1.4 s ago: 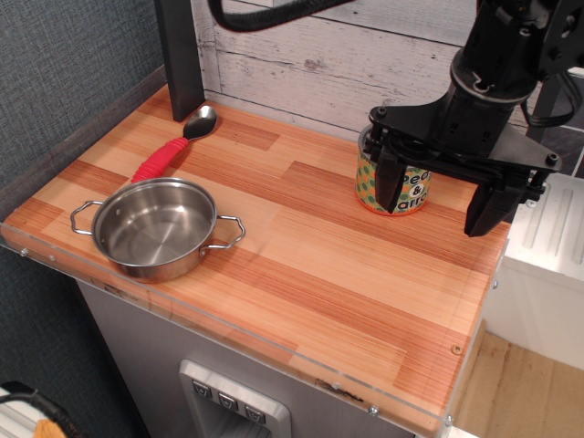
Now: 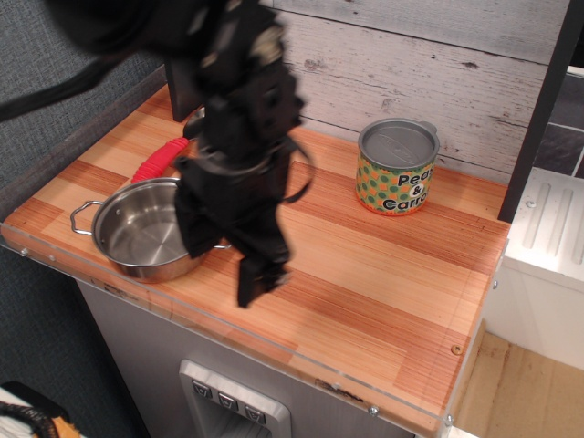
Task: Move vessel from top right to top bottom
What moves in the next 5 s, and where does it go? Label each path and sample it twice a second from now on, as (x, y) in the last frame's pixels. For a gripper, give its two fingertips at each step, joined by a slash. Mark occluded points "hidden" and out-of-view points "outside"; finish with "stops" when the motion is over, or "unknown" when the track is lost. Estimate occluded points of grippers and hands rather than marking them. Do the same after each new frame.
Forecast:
small steel pot: (155, 229) (155, 229) (155, 226) (156, 217) (156, 209) (165, 195) (208, 156) (248, 145) (269, 146) stops
black robot gripper: (194, 255)/(244, 306) (165, 251)/(204, 301) (150, 248)/(179, 292) (154, 246)/(176, 280) (159, 244)/(172, 267) (170, 234)/(177, 250) (211, 197)/(216, 211) (248, 180)/(253, 193) (269, 178)/(273, 191) (268, 173)/(275, 191) (259, 154)/(277, 198)

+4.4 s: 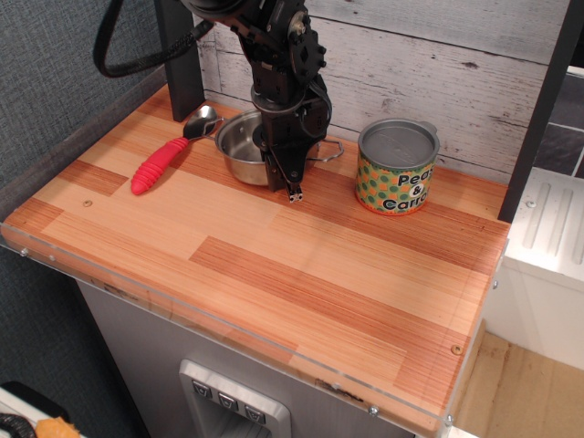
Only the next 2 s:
black robot gripper: (270, 177)/(275, 190) (261, 158)/(277, 197) (230, 141)/(264, 180) (201, 128)/(248, 169) (183, 120)/(238, 162)

